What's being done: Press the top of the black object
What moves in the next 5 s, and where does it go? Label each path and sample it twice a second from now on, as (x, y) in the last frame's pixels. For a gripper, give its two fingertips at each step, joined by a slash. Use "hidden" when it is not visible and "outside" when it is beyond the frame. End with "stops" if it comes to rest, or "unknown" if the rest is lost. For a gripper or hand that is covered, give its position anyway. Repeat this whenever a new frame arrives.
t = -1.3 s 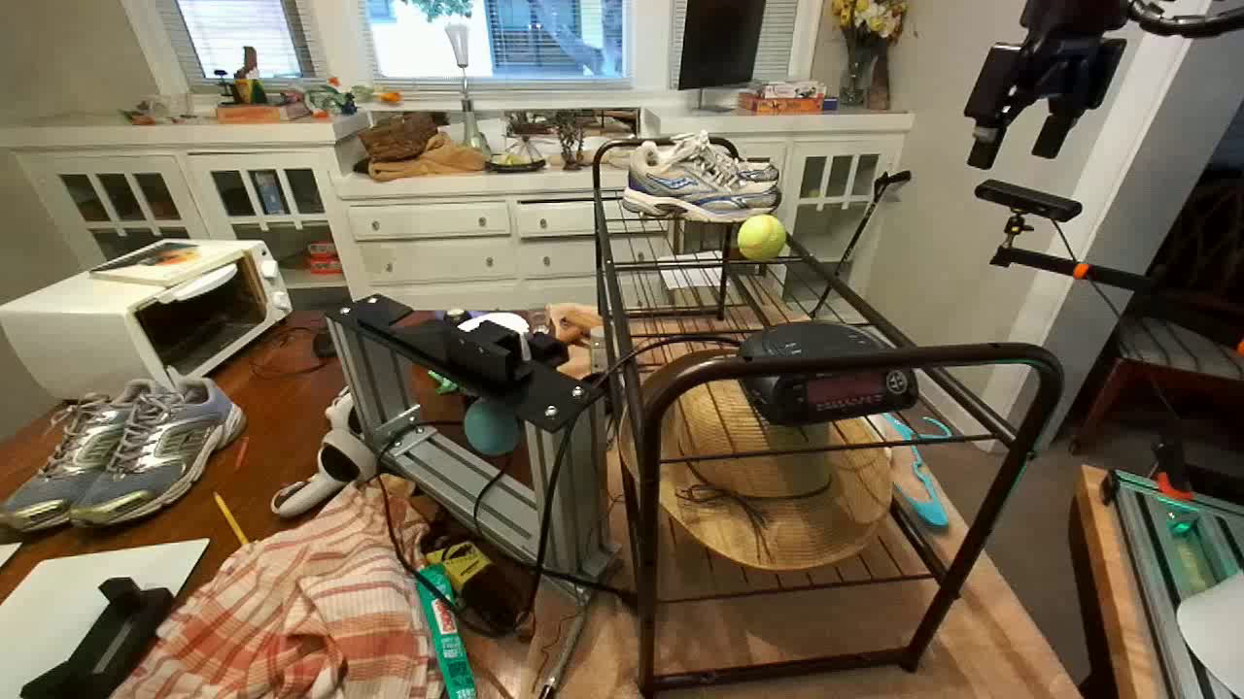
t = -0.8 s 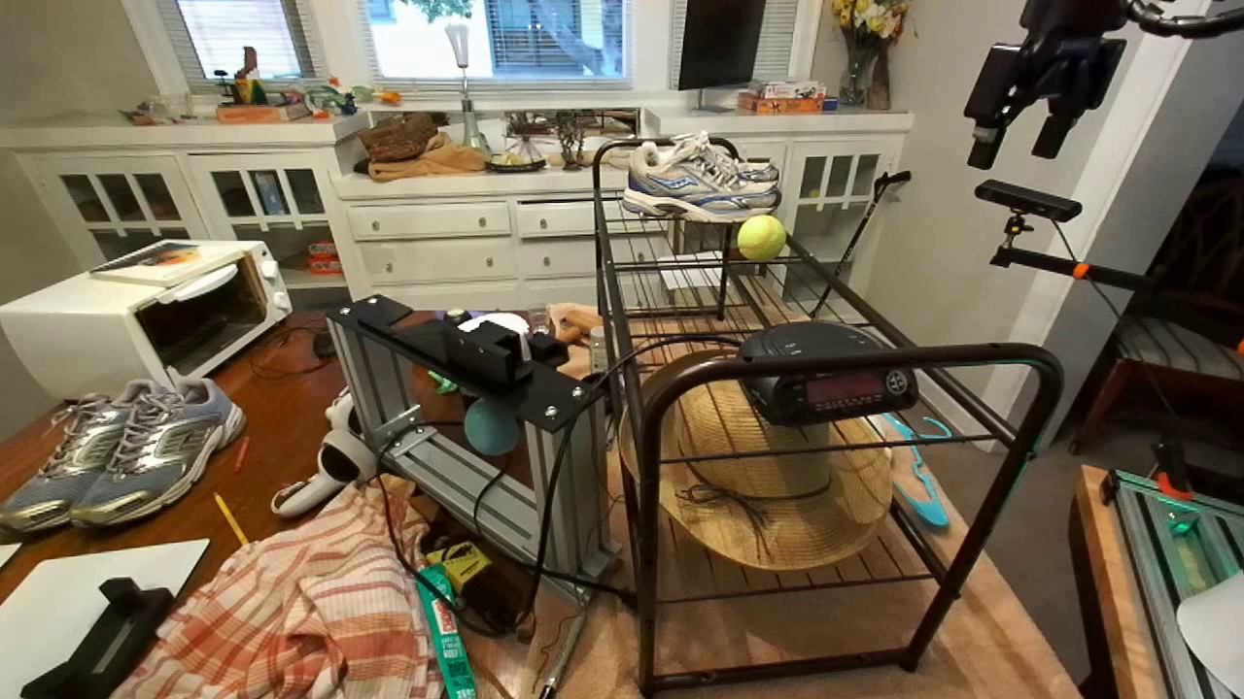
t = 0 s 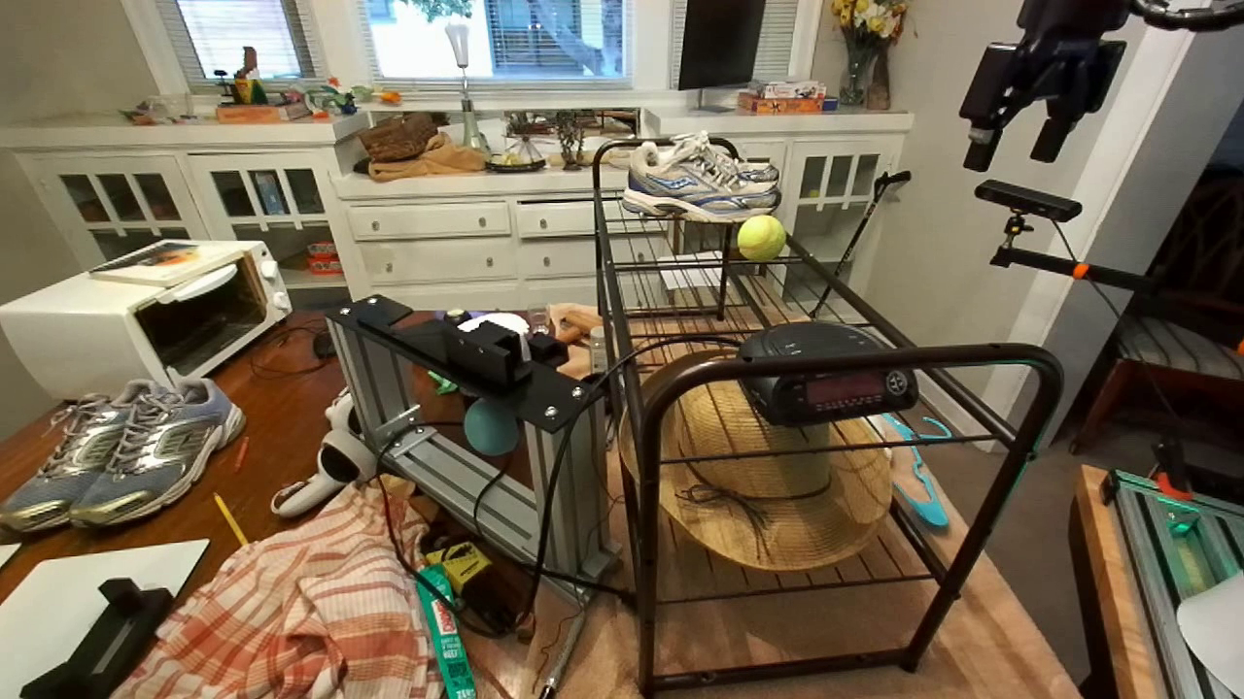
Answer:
gripper: (1039, 159)/(978, 170) (1059, 195)/(974, 202) (1030, 234)/(934, 234) (1018, 234)/(921, 231) (1000, 261)/(917, 263) (901, 307)/(875, 308) (844, 302)/(843, 302) (837, 322)/(836, 322) (843, 344)/(842, 344) (849, 359)/(848, 359) (839, 345)/(838, 345)

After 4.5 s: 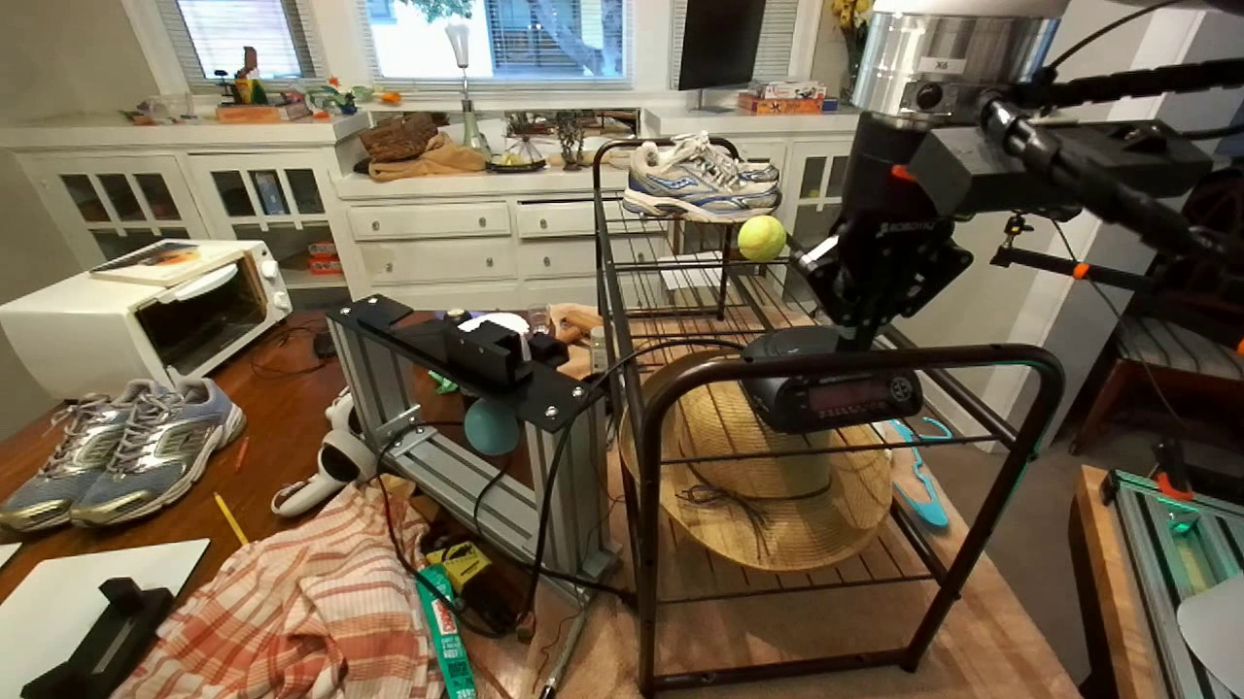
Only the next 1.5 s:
gripper: (849, 358)/(848, 358) (841, 348)/(840, 348) (834, 320)/(831, 320) (1018, 185)/(975, 198)

